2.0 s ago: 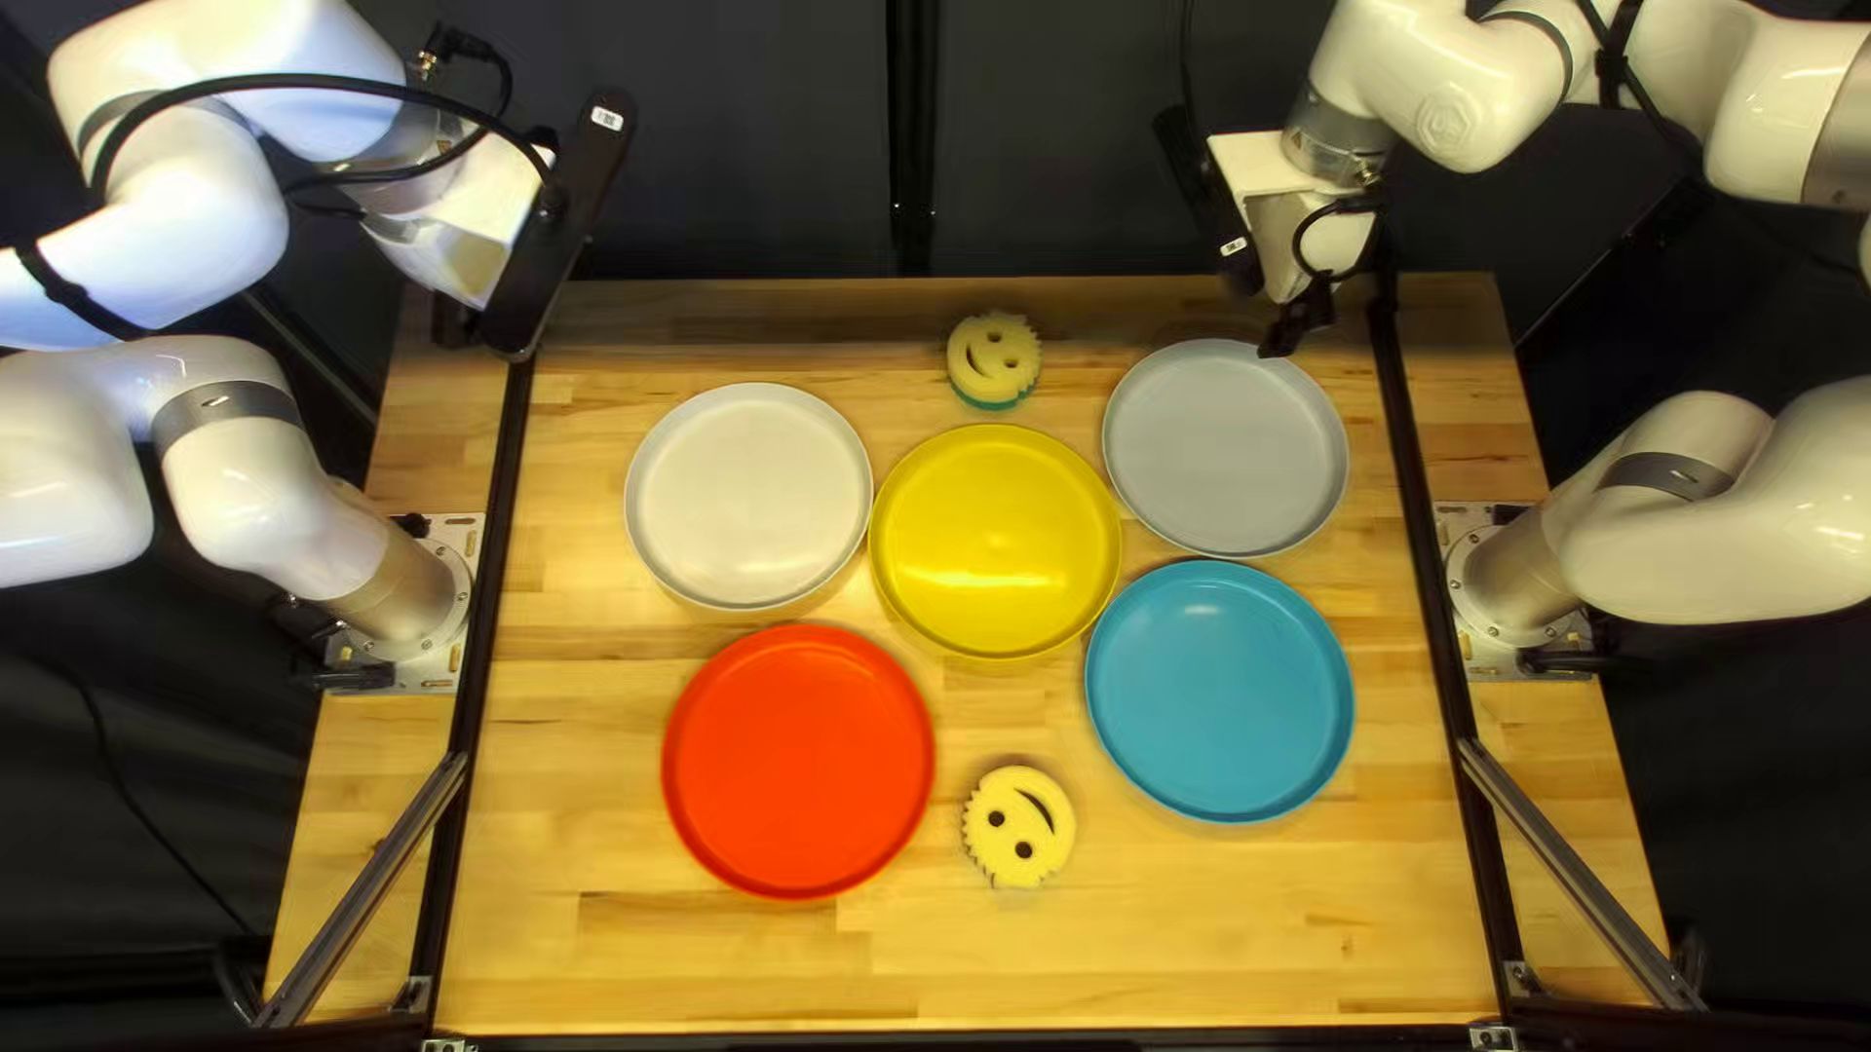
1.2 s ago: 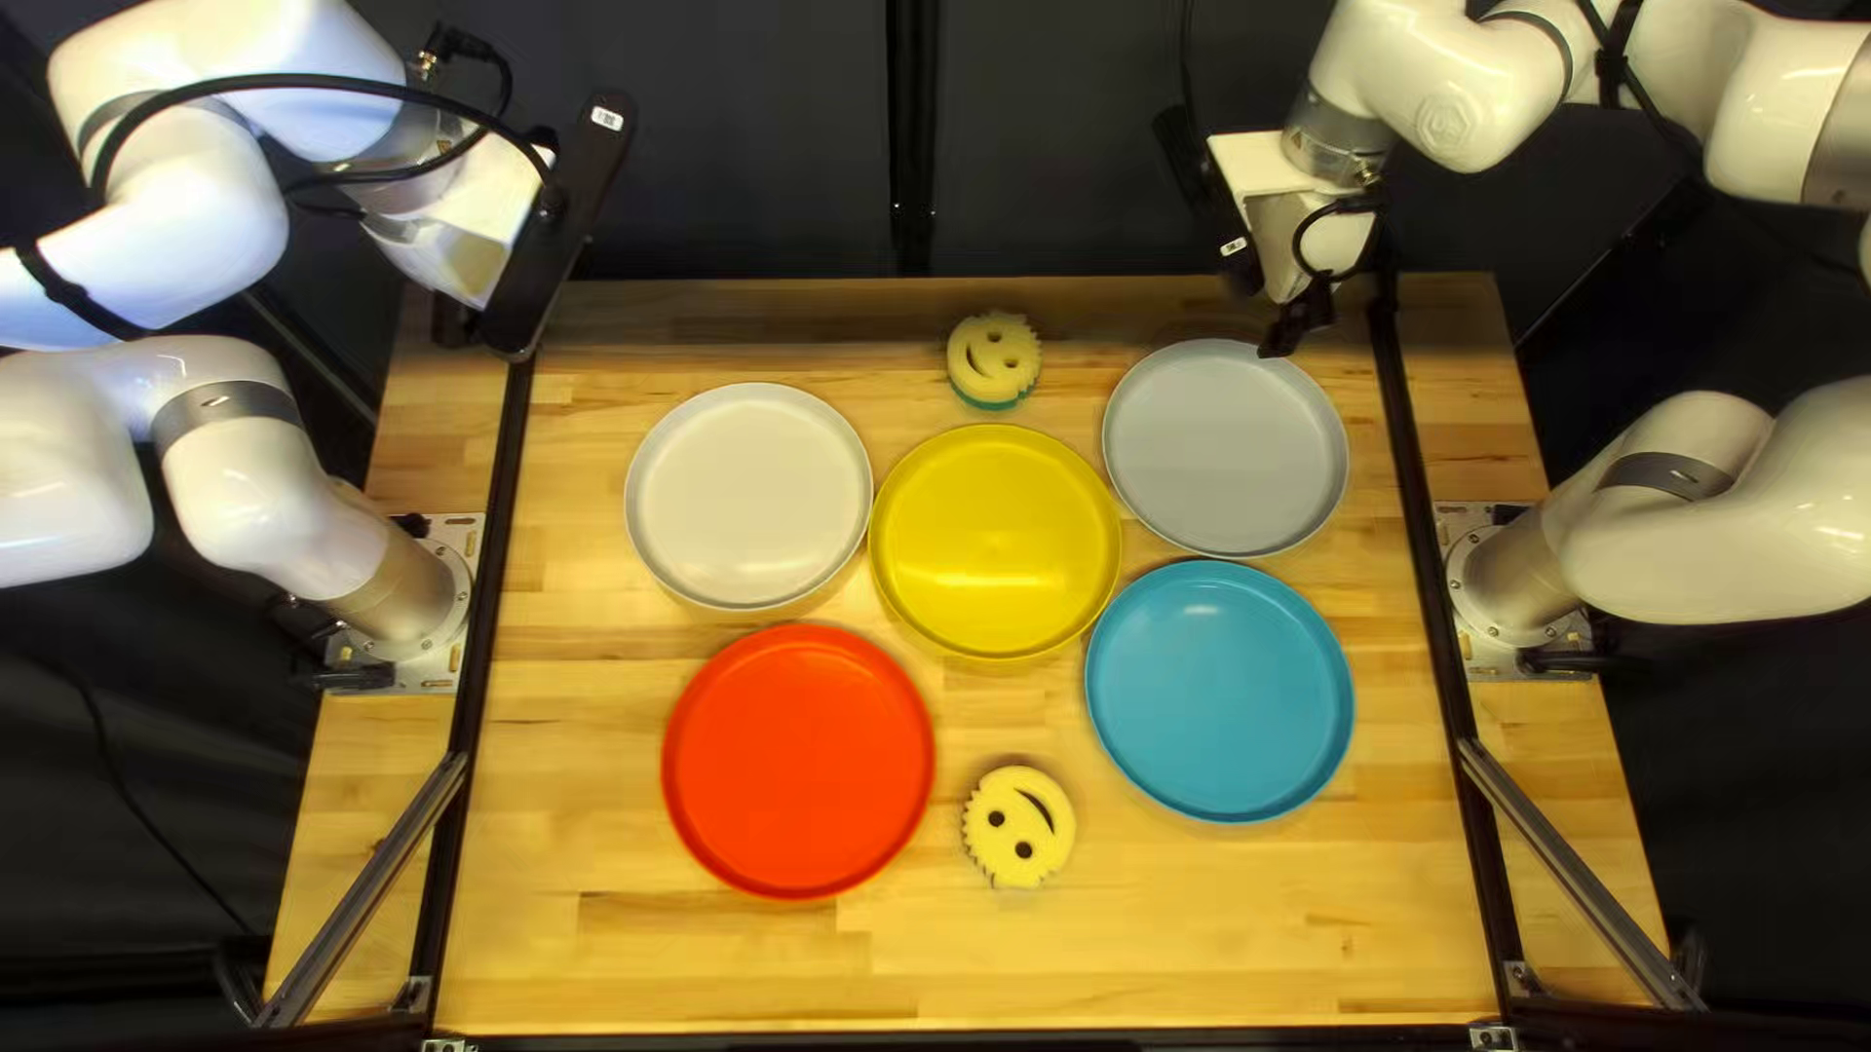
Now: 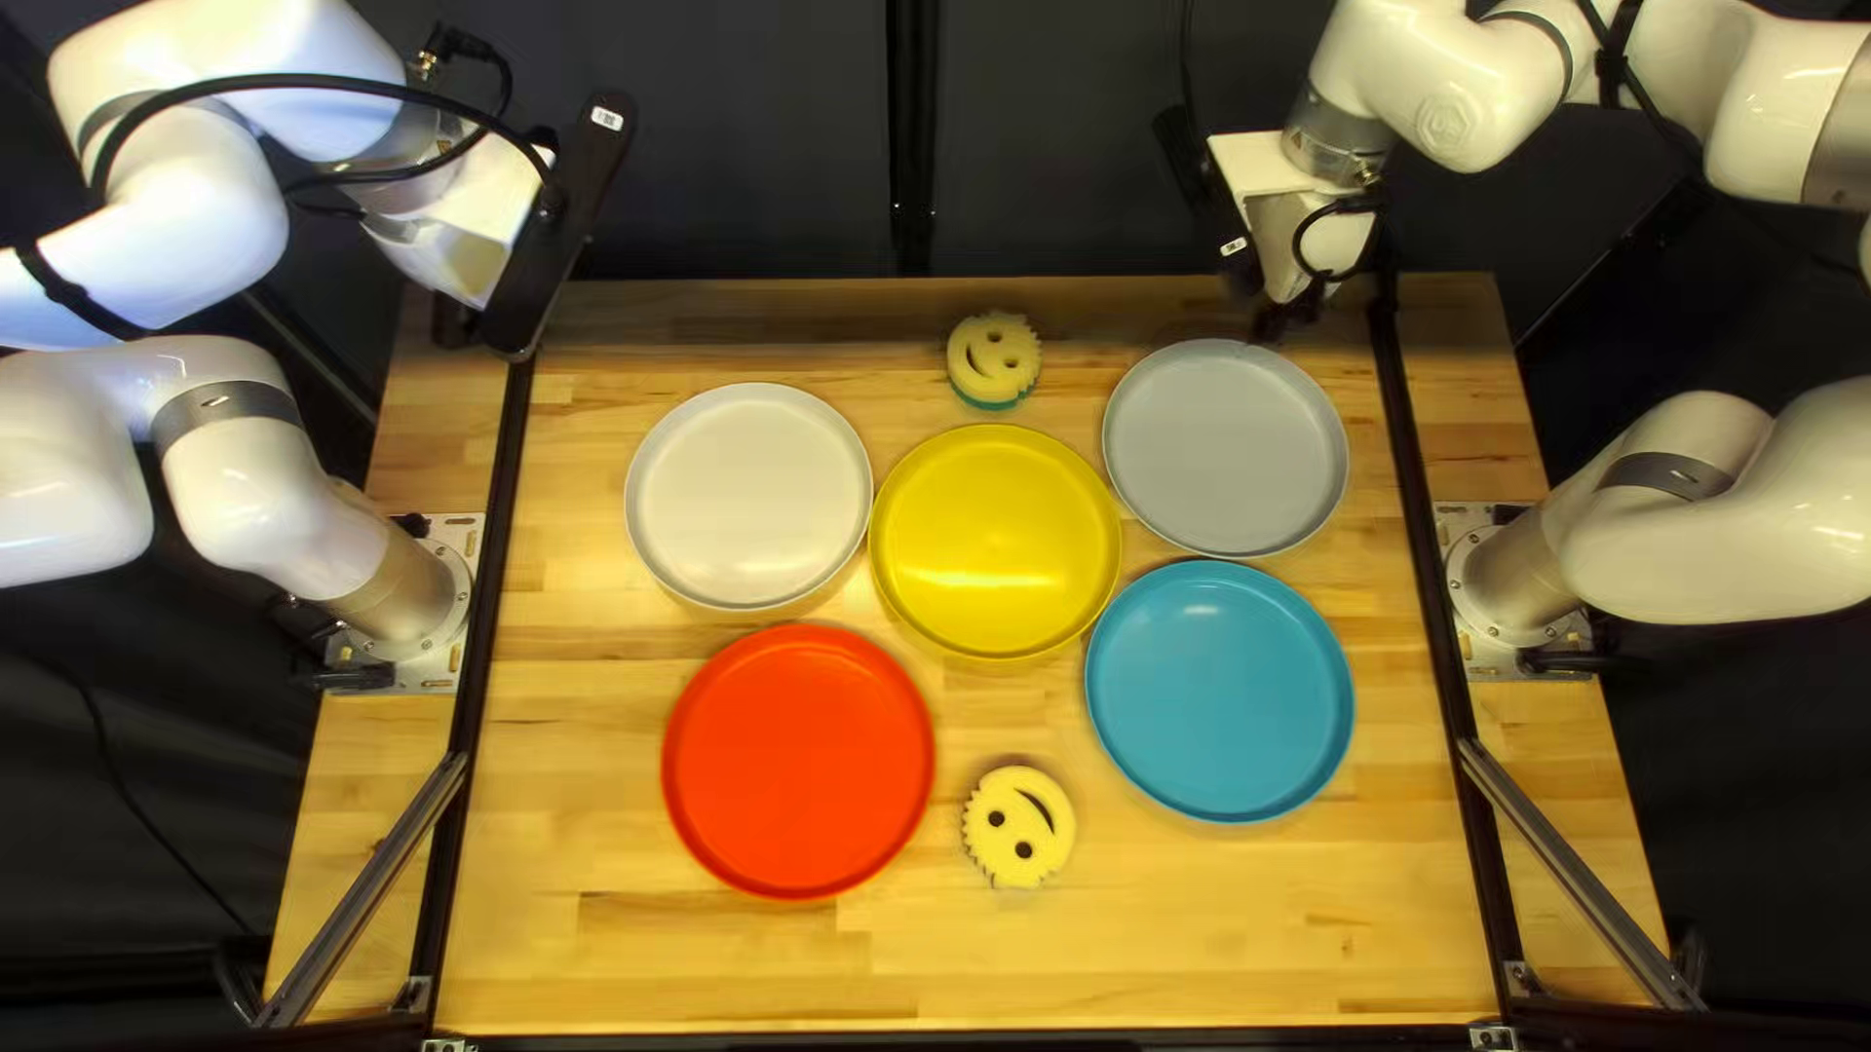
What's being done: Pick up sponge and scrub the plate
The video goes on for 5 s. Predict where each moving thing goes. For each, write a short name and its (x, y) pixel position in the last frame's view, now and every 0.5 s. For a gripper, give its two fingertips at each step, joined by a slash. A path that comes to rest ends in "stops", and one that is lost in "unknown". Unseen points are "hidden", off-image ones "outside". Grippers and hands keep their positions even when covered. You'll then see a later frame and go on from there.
robot's right gripper: (1257, 320)/(1257, 320) (1280, 348)/(1244, 274) (1261, 351)/(1228, 277) (1169, 356)/(1148, 282) (1104, 359)/(1088, 286) (1074, 354)/(1057, 283) (1034, 350)/(1014, 282) (1011, 341)/(987, 281) (1004, 342)/(979, 285) (992, 323)/(992, 323) (1018, 325)/(1018, 325)

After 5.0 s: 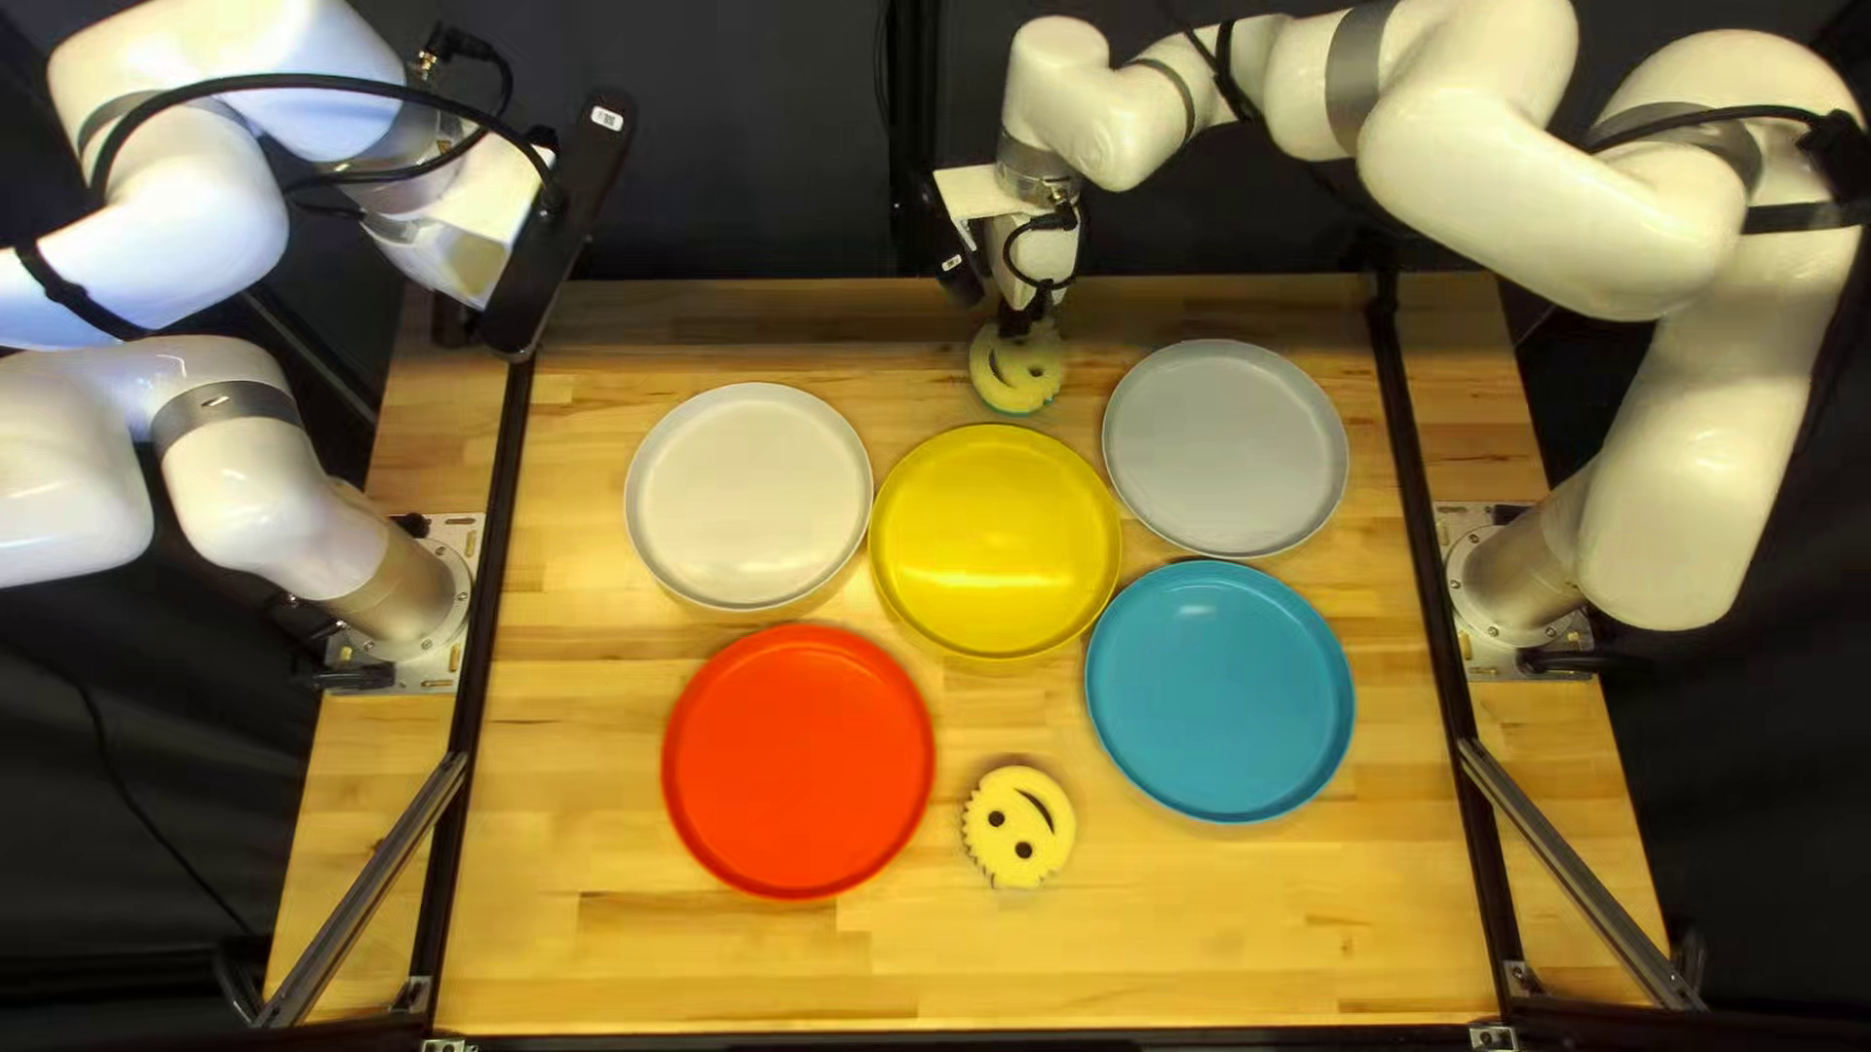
yellow and teal smiley sponge: (1017, 368) (1037, 404) (1056, 439) (1060, 469) (1038, 521) (1041, 532) (1040, 478) (1054, 530) (1039, 522) (1023, 504) (1021, 541)
robot's right gripper: (1017, 325)/(1017, 325) (1098, 347)/(1098, 347) (1074, 409)/(1074, 409) (1068, 412)/(1068, 412) (1039, 482)/(1039, 482) (1043, 487)/(1043, 487) (1040, 432)/(1040, 432) (1053, 498)/(1053, 498) (1027, 479)/(1027, 479) (1023, 438)/(1023, 438) (1026, 512)/(1026, 512)

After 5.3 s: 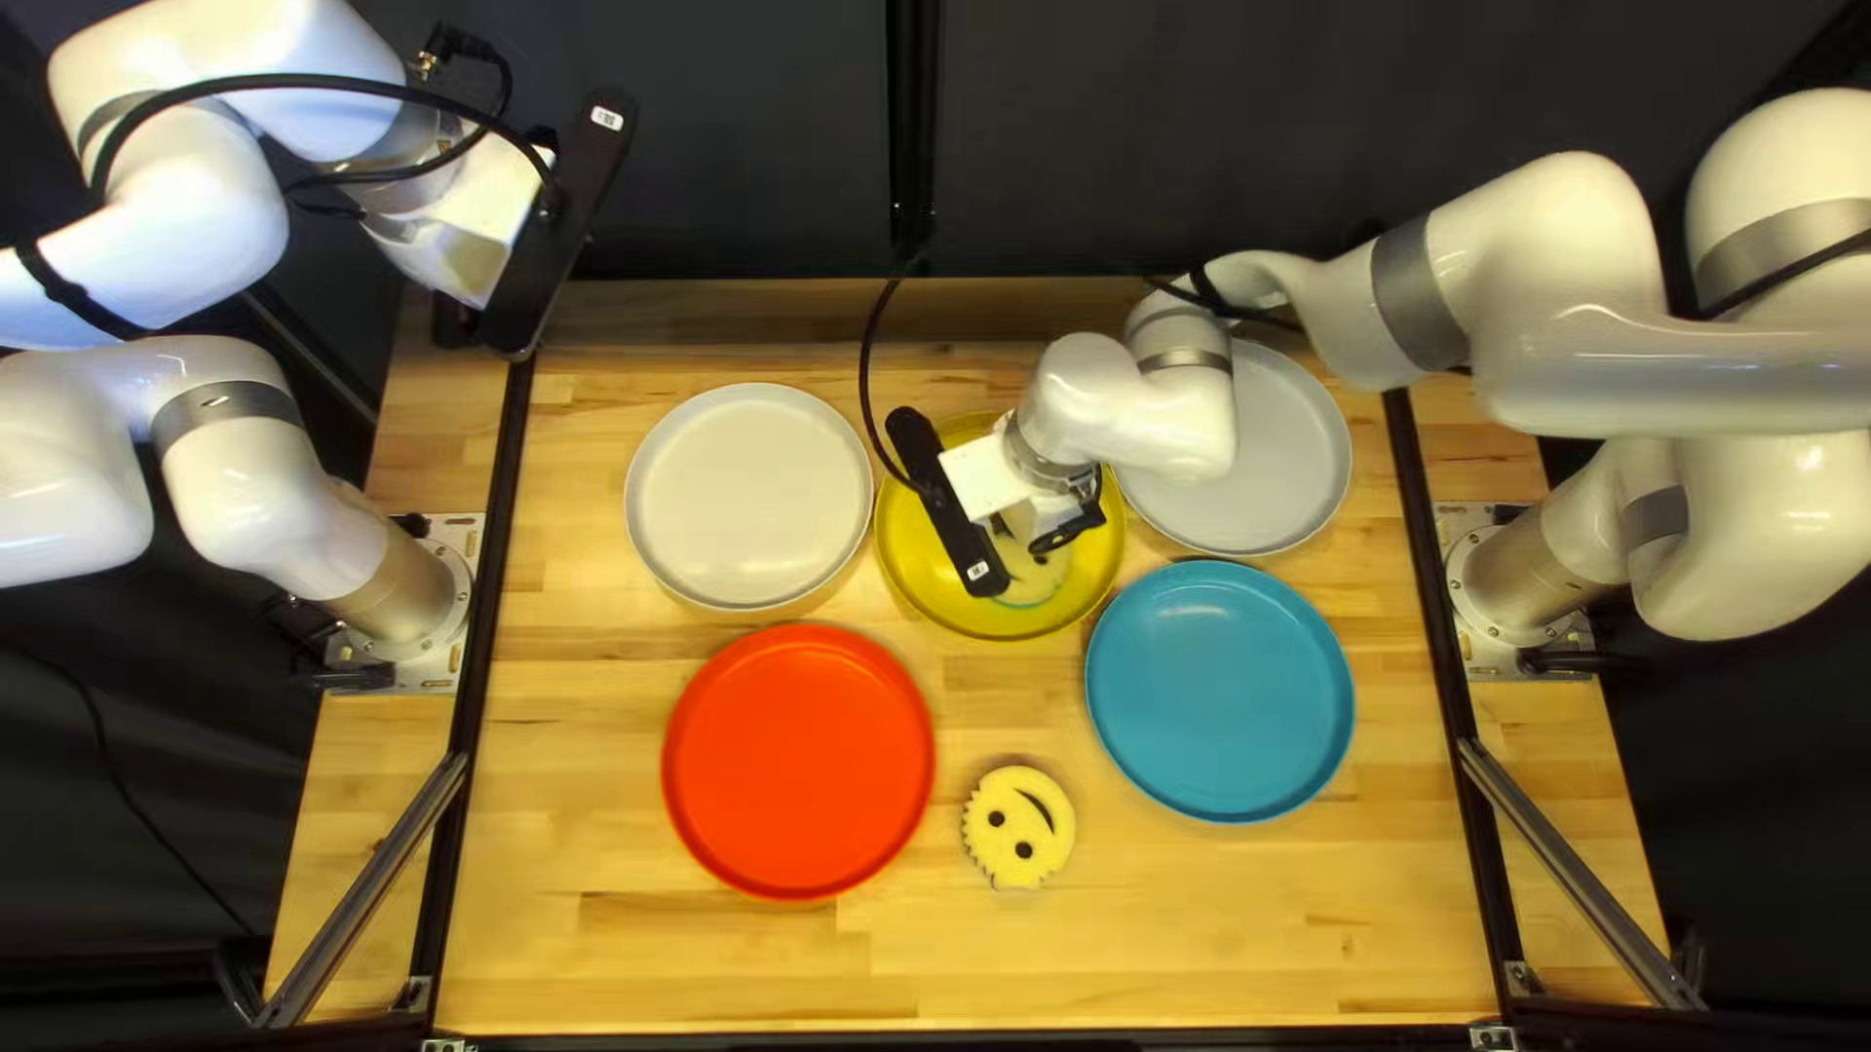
yellow and teal smiley sponge: (1020, 561) (1002, 494) (988, 494) (975, 494) (963, 500) (957, 522) (952, 524) (961, 494) (969, 551) (972, 536) (975, 511)
robot's right gripper: (1011, 516)/(1011, 516) (995, 436)/(995, 436) (999, 485)/(999, 485) (973, 512)/(973, 512) (958, 444)/(958, 444) (949, 491)/(949, 491) (939, 476)/(939, 476) (958, 447)/(958, 447) (965, 530)/(965, 530) (964, 492)/(964, 492) (970, 446)/(970, 446)

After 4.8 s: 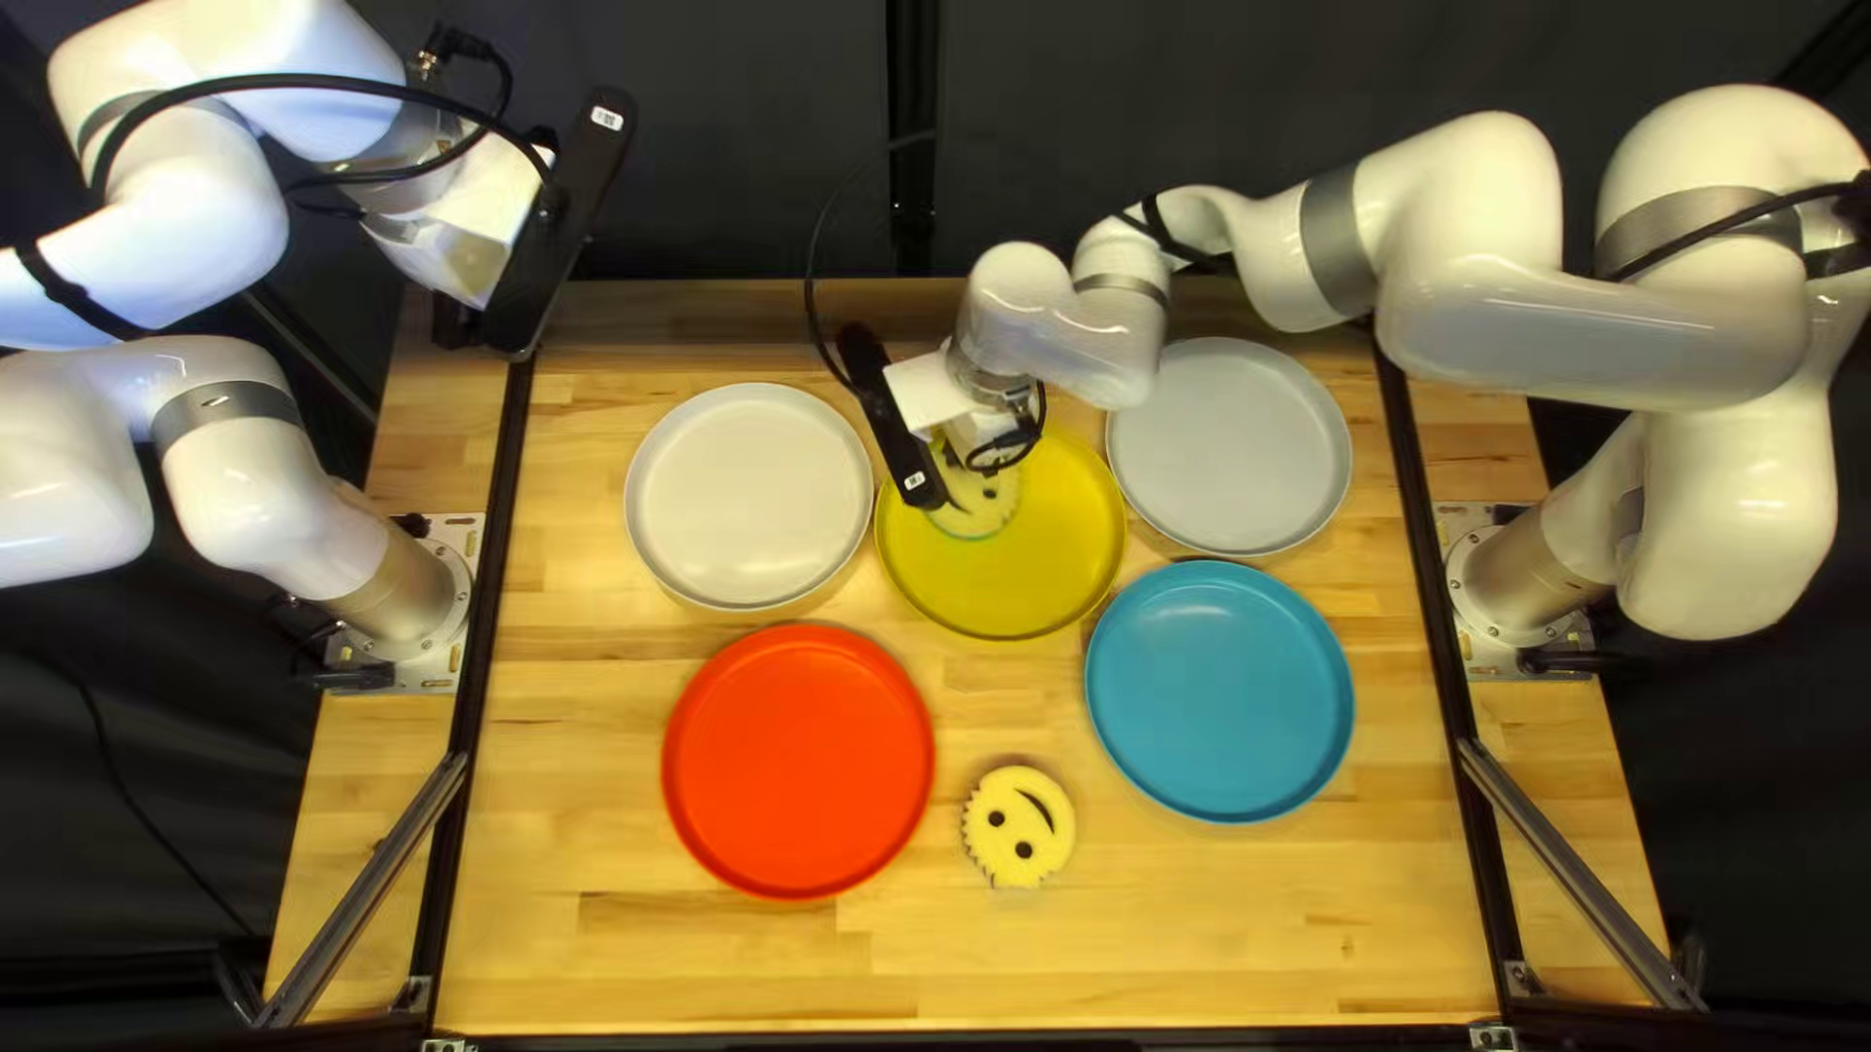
yellow and teal smiley sponge: (971, 494) (979, 532) (983, 547) (997, 509) (1012, 535) (1022, 570) (1032, 558) (1043, 545) (1047, 532) (1047, 519) (1043, 507)
robot's right gripper: (964, 451)/(964, 451) (971, 486)/(971, 486) (972, 523)/(972, 523) (992, 440)/(992, 440) (1011, 488)/(1011, 488) (1003, 523)/(1003, 523) (1007, 440)/(1007, 440) (1029, 475)/(1029, 475) (1046, 473)/(1046, 473) (1022, 440)/(1022, 440) (1053, 500)/(1053, 500)

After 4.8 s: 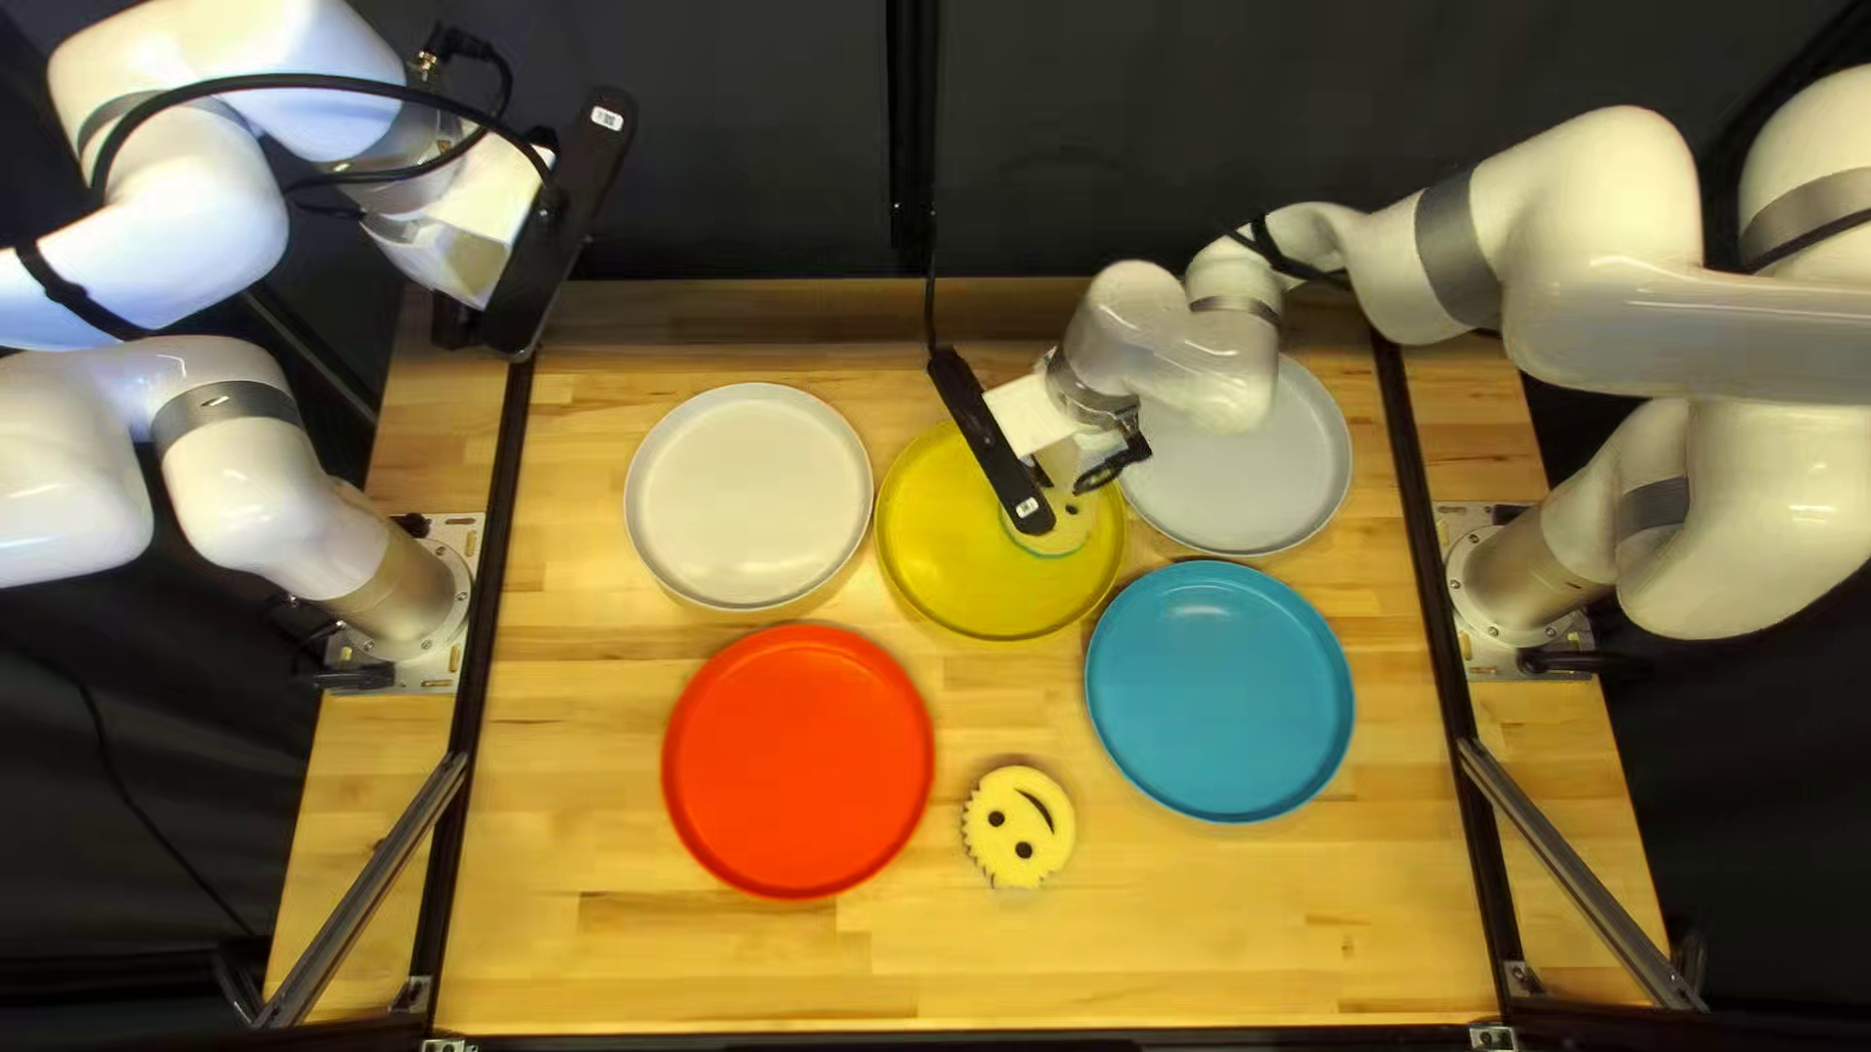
yellow and teal smiley sponge: (1047, 511) (1038, 502) (1029, 492) (1029, 512) (1027, 534) (1000, 485) (1002, 541) (990, 511) (972, 525) (975, 551) (1012, 526)
robot's right gripper: (1043, 470)/(1043, 470) (1036, 488)/(1036, 488) (1002, 436)/(1002, 436) (1049, 494)/(1049, 494) (1010, 487)/(1010, 487) (991, 435)/(991, 435) (992, 517)/(992, 517) (978, 471)/(978, 471) (957, 474)/(957, 474) (960, 527)/(960, 527) (982, 468)/(982, 468)

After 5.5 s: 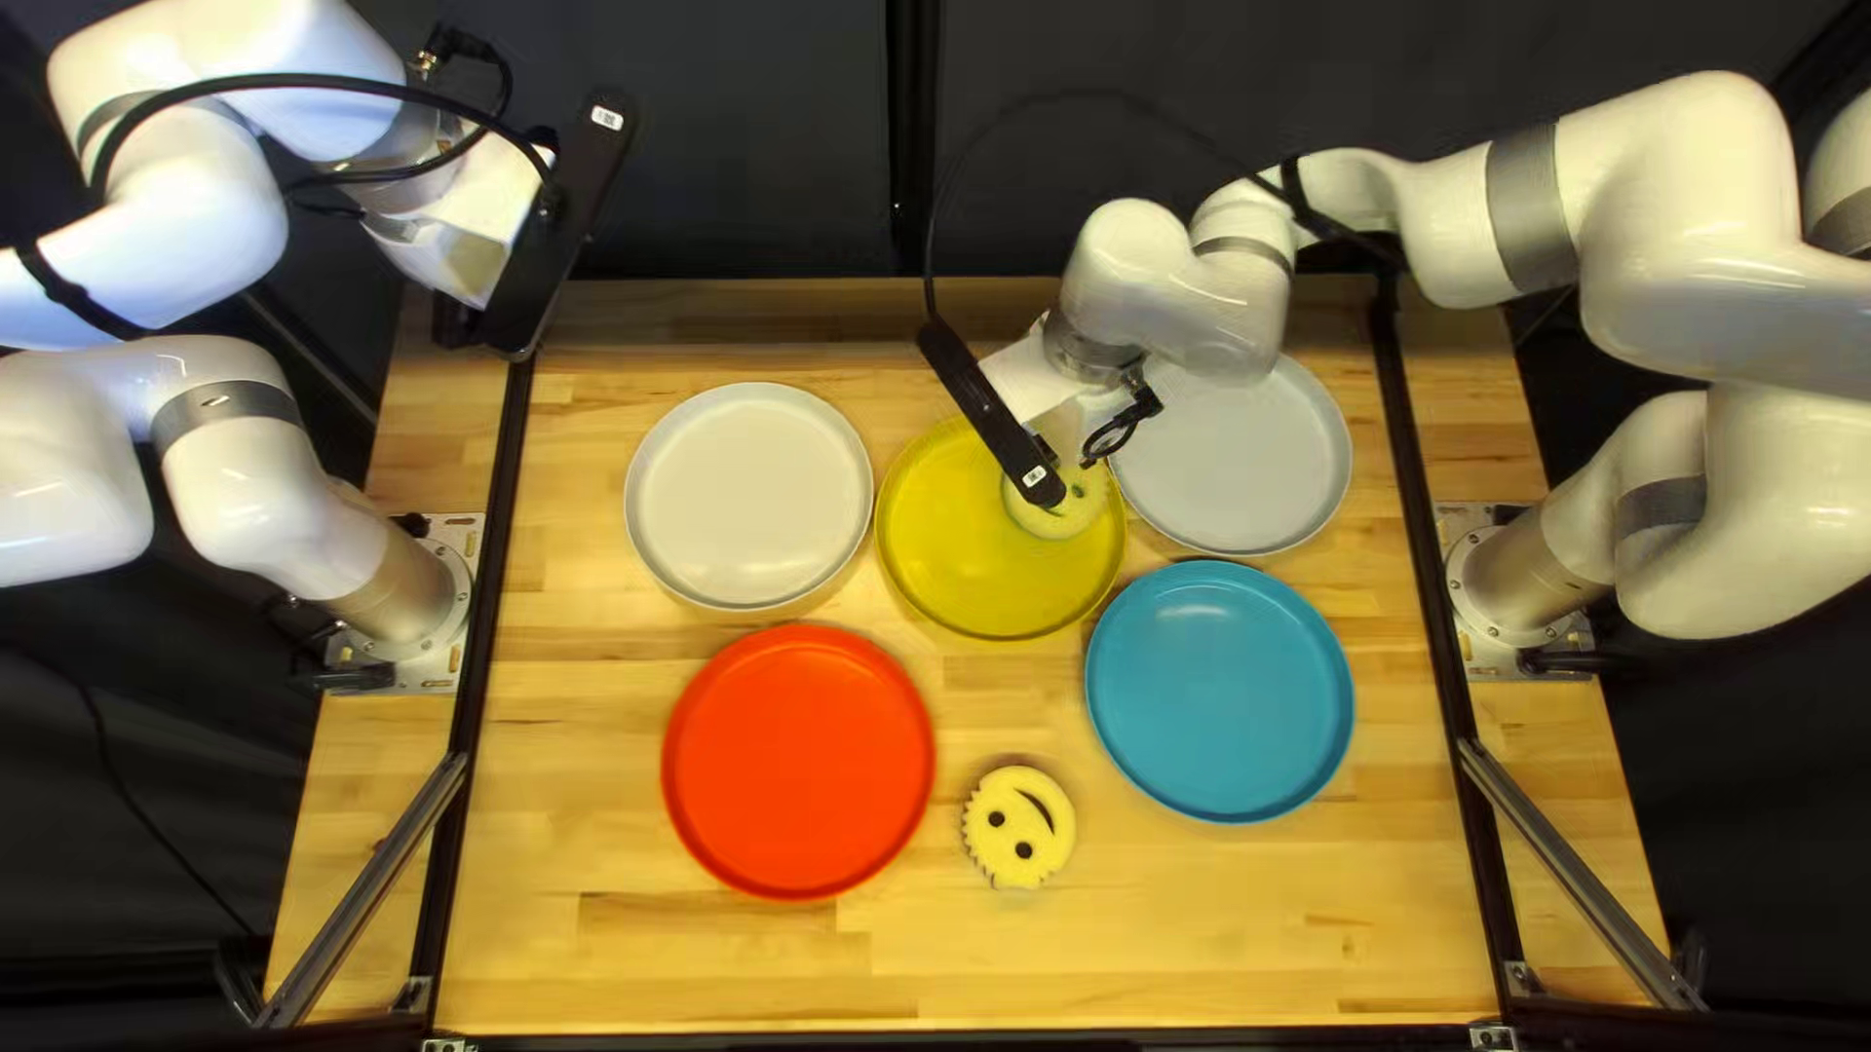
yellow and teal smiley sponge: (1055, 491) (1067, 476) (1106, 439) (1169, 429) (1169, 425) (1169, 420) (1174, 418) (1186, 418) (1197, 418) (1207, 433) (1210, 462)
robot's right gripper: (1046, 448)/(1046, 448) (1049, 442)/(1049, 442) (1092, 395)/(1092, 395) (1168, 390)/(1168, 390) (1163, 399)/(1163, 399) (1155, 409)/(1155, 409) (1170, 380)/(1170, 380) (1184, 436)/(1184, 436) (1193, 381)/(1193, 381) (1195, 403)/(1195, 403) (1199, 405)/(1199, 405)

